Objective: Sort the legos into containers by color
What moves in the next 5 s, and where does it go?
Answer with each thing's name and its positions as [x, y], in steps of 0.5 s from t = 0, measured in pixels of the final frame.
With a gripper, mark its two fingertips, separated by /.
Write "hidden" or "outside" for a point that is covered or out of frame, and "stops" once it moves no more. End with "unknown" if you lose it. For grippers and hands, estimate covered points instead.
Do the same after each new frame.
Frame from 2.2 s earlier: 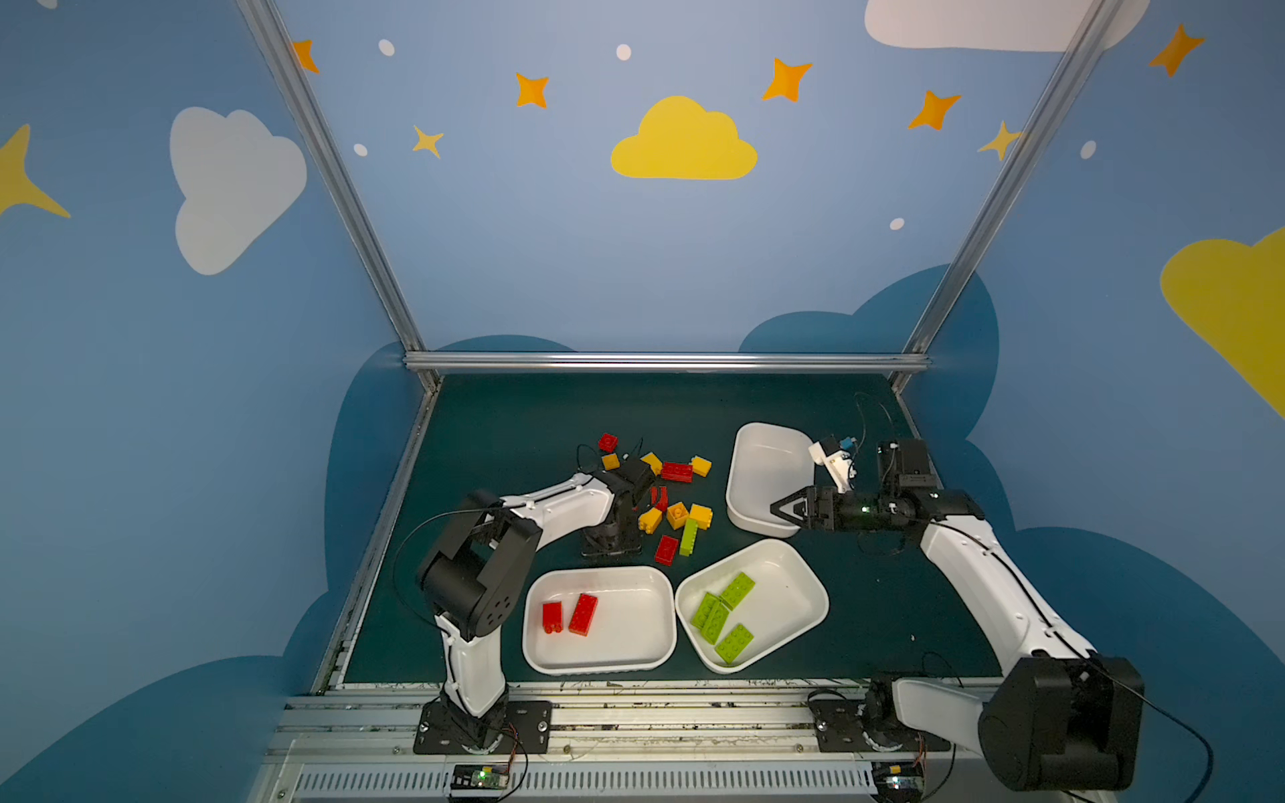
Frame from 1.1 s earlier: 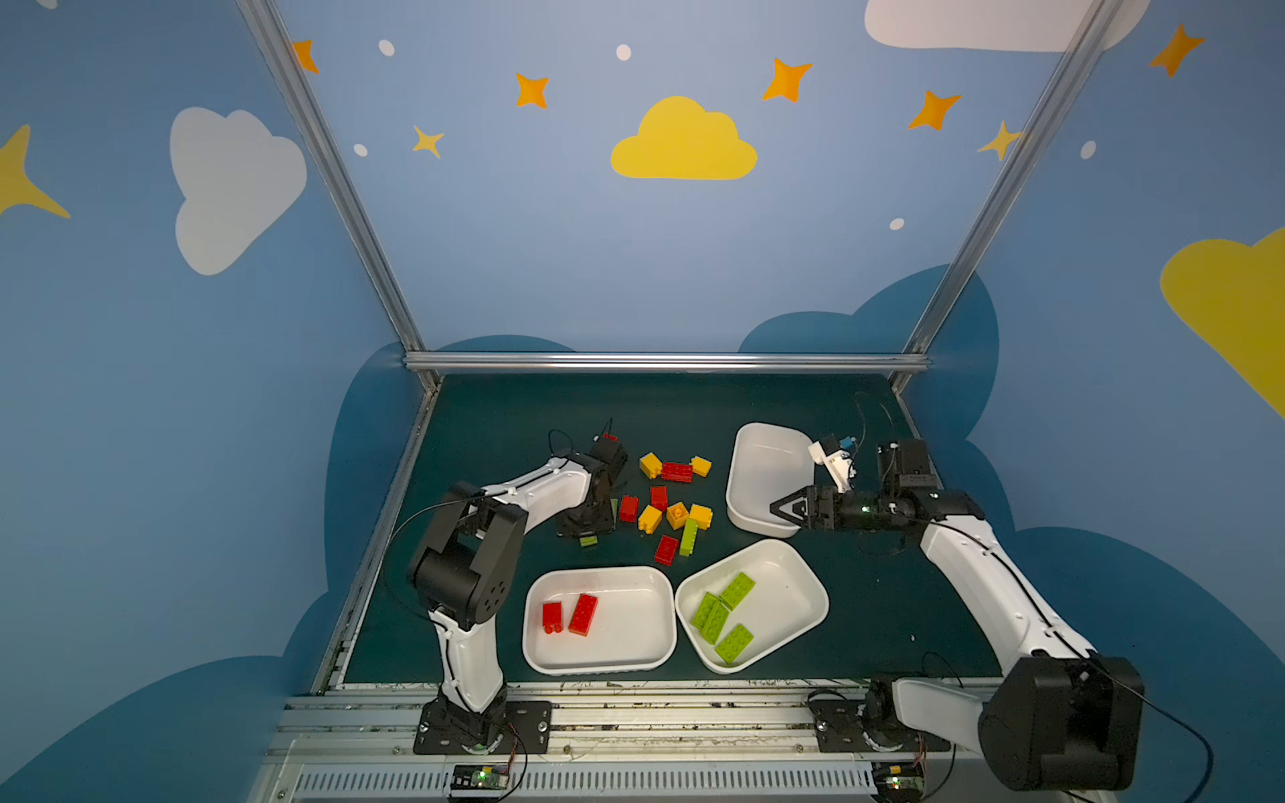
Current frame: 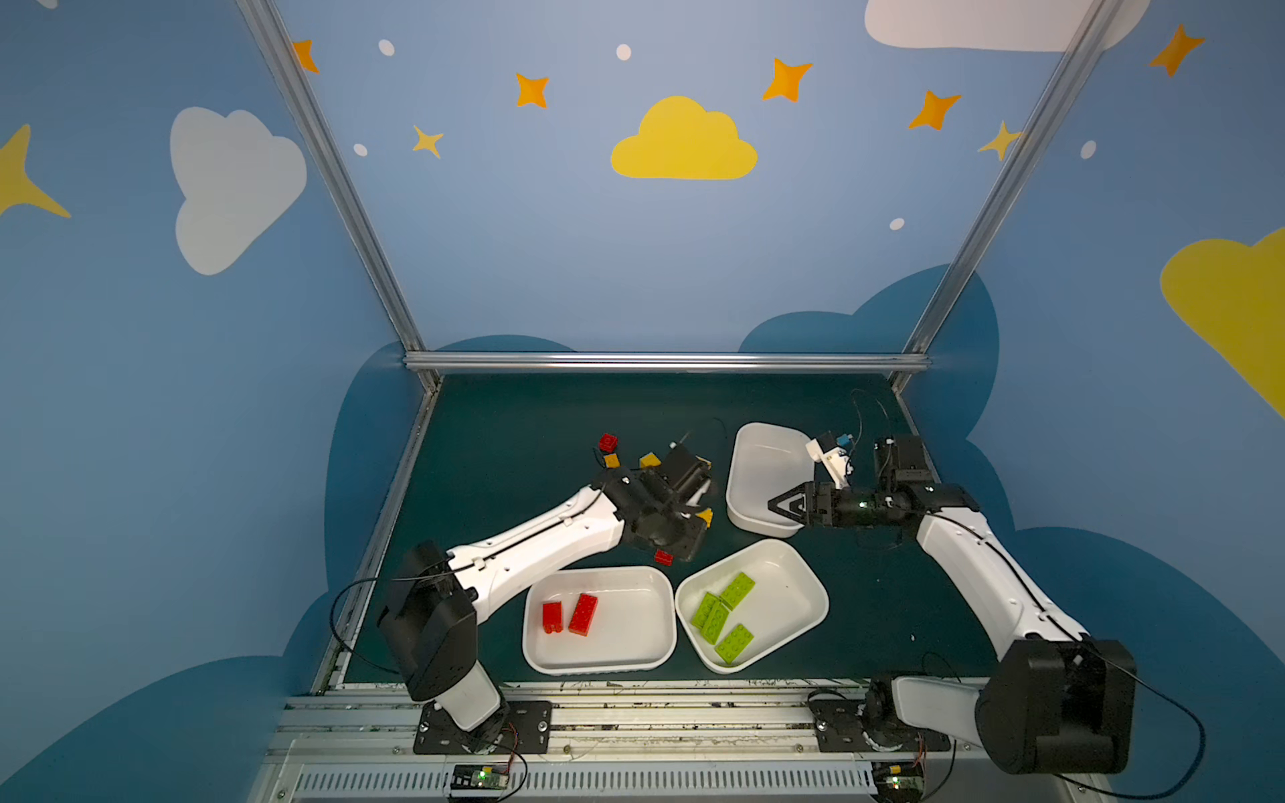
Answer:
green lego brick: hidden hidden [608, 510] hidden hidden hidden [600, 520] hidden hidden hidden [751, 632]
robot's left gripper: [680, 535]/[693, 541] [734, 608]/[745, 618] [712, 578]/[743, 607] [606, 513]/[643, 526] [589, 518]/[617, 524] [592, 511]/[614, 515] [594, 504]/[606, 507] [686, 541]/[698, 548] [749, 610]/[760, 621] [728, 580]/[756, 606] [622, 471]/[656, 482]

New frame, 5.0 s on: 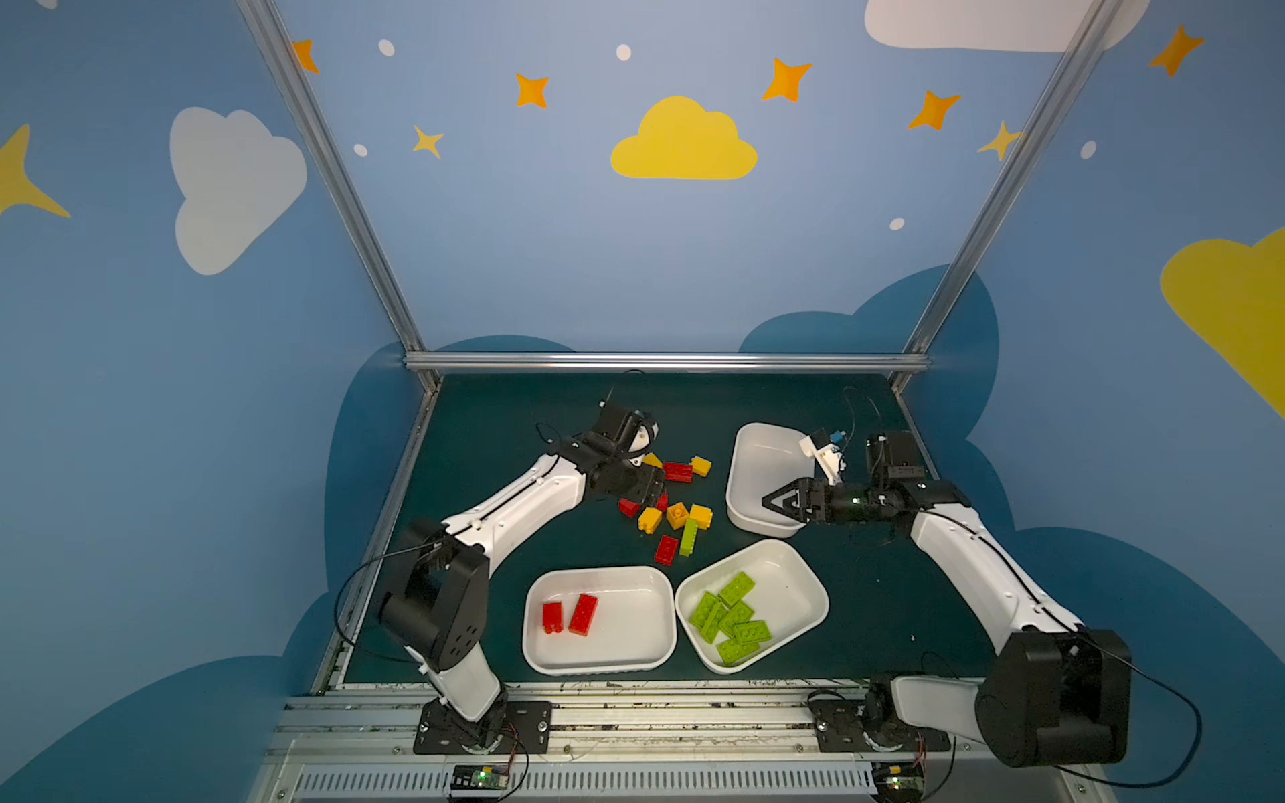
robot's left gripper: [627, 476]/[661, 487] [592, 433]/[625, 441] [594, 440]/[620, 446] [602, 442]/[614, 445] [609, 437]/[620, 440] [638, 482]/[650, 488] [617, 593]/[631, 598] [561, 637]/[577, 639] [543, 645]/[576, 647] [570, 565]/[612, 563] [585, 483]/[622, 476]

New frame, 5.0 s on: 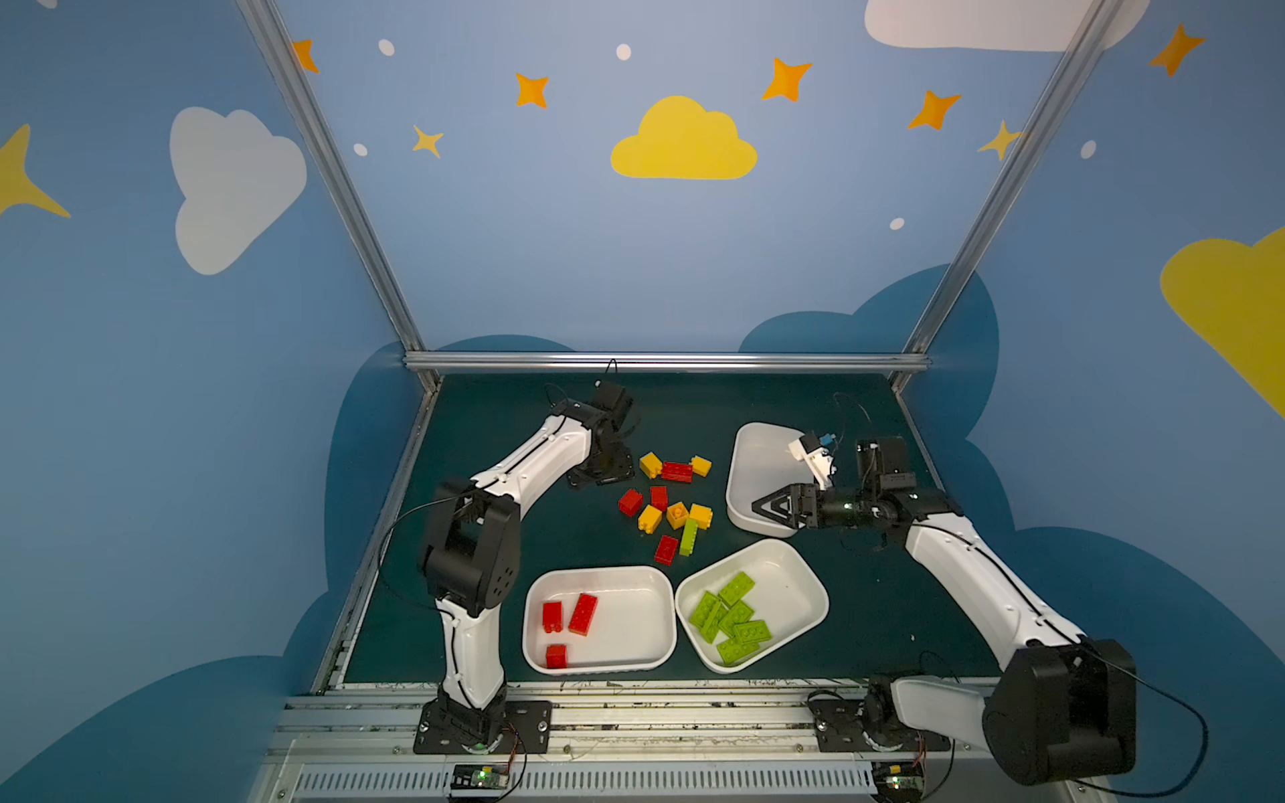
robot's left gripper: [585, 483]/[622, 476] [595, 464]/[623, 459] [596, 466]/[611, 463] [608, 461]/[619, 460] [702, 445]/[715, 446] [751, 450]/[762, 453] [742, 437]/[771, 447] [682, 454]/[716, 472] [609, 487]/[638, 501] [619, 496]/[637, 505] [621, 498]/[631, 503]
robot's right gripper: [754, 507]/[771, 506] [756, 504]/[772, 503] [757, 509]/[774, 508] [758, 509]/[776, 508] [774, 501]/[793, 503] [790, 497]/[813, 500] [795, 496]/[818, 499] [785, 501]/[805, 503] [767, 510]/[786, 510] stops

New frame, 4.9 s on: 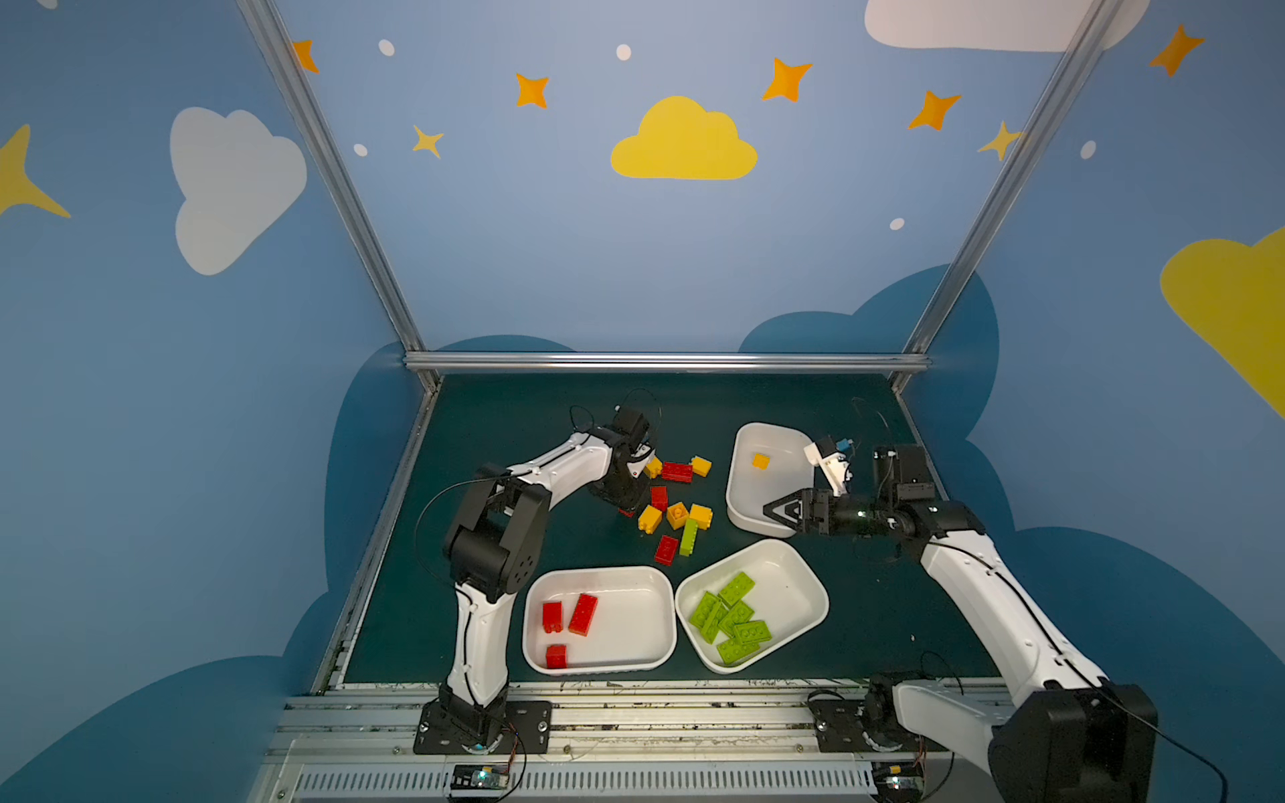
red lego brick: [628, 506] [608, 534] [577, 623] [585, 640] stops
robot's left gripper: [622, 499]/[633, 504] [606, 507]/[619, 511] [572, 619]/[588, 620] [549, 644]/[587, 644] [547, 564]/[600, 559] [552, 520]/[593, 511] [554, 518]/[591, 507] [551, 526]/[587, 513] [551, 526]/[587, 513] [567, 521]/[596, 505] [578, 520]/[606, 505]
robot's right gripper: [766, 510]/[785, 510] [764, 508]/[783, 509] [758, 509]/[776, 510] [741, 517]/[758, 515] [706, 508]/[726, 501] [669, 490]/[697, 480] [649, 472]/[675, 461] [638, 474]/[658, 462] [645, 466]/[656, 459] [697, 437]/[709, 431] [769, 475]/[783, 474]

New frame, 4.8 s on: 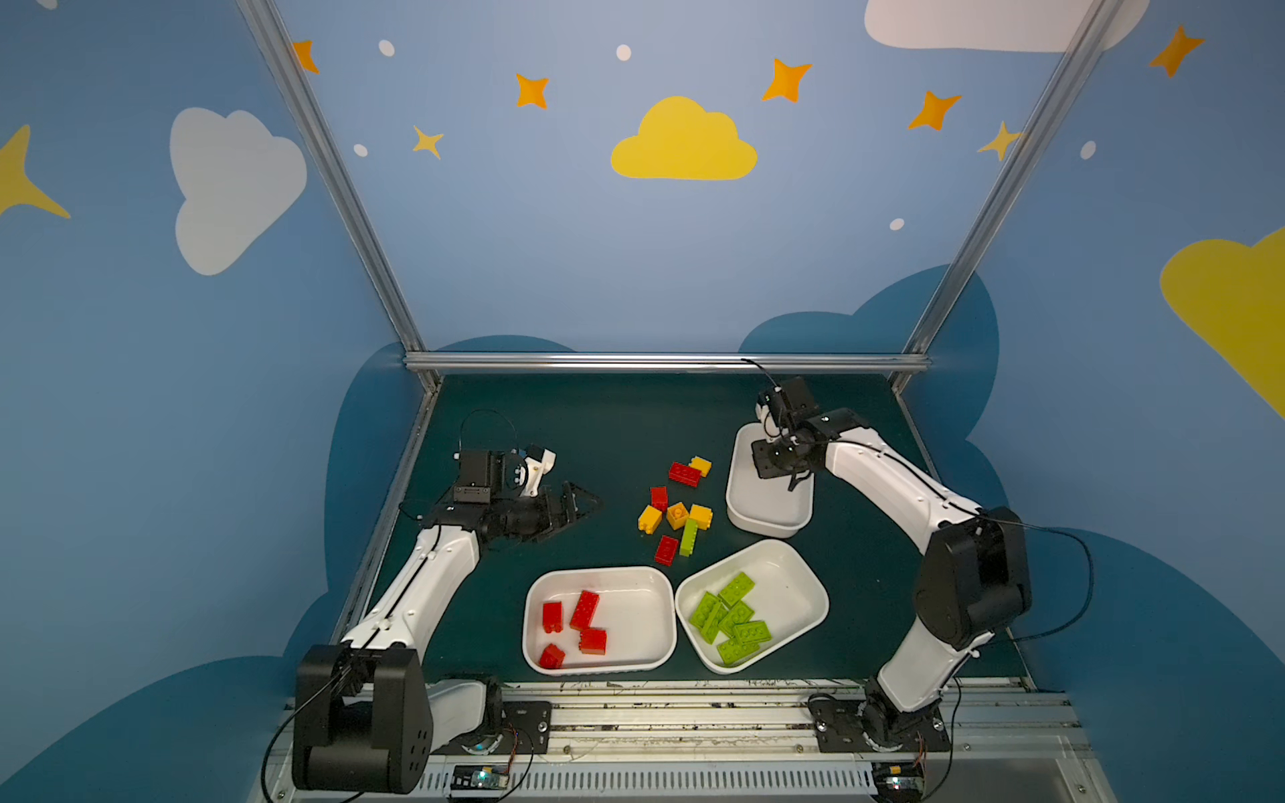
yellow lego brick: [649, 520] [649, 520] [649, 520] [649, 520] [649, 520] [649, 520] [649, 520] [649, 520] [657, 518] [751, 480] [749, 484]
robot's right gripper: [760, 465]/[774, 462] [756, 473]/[769, 473] [745, 468]/[759, 469] [741, 461]/[764, 464] [686, 472]/[714, 472] [639, 504]/[671, 508] [635, 514]/[662, 518] [638, 515]/[659, 518] [648, 510]/[661, 510] [739, 469]/[753, 471] [752, 486]/[765, 489]

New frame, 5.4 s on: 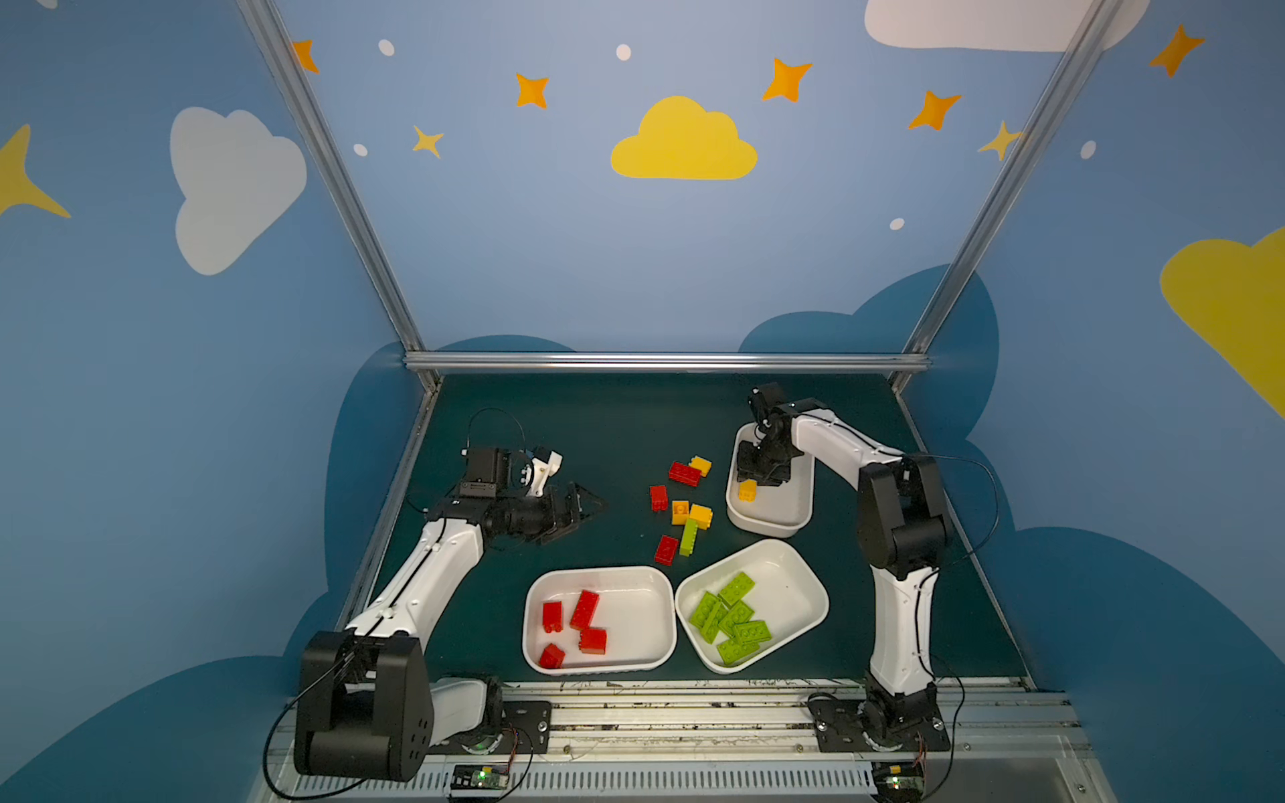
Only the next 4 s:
red lego brick: [659, 498] [659, 498] [659, 498] [660, 499] [663, 502] [651, 532] [630, 589] [616, 614] [612, 615]
robot's left gripper: [578, 522]/[606, 505] [577, 524]/[606, 507] [572, 522]/[601, 506] [570, 527]/[599, 510] [569, 528]/[598, 512] [561, 529]/[591, 512] [561, 524]/[590, 509] [559, 533]/[589, 520] [559, 541]/[589, 527]
robot's right gripper: [740, 478]/[757, 482] [722, 460]/[747, 465] [647, 484]/[675, 483] [649, 495]/[669, 493] [653, 498]/[666, 496] [641, 529]/[654, 530] [614, 608]/[629, 609] [604, 607]/[622, 610] [618, 563]/[648, 570]

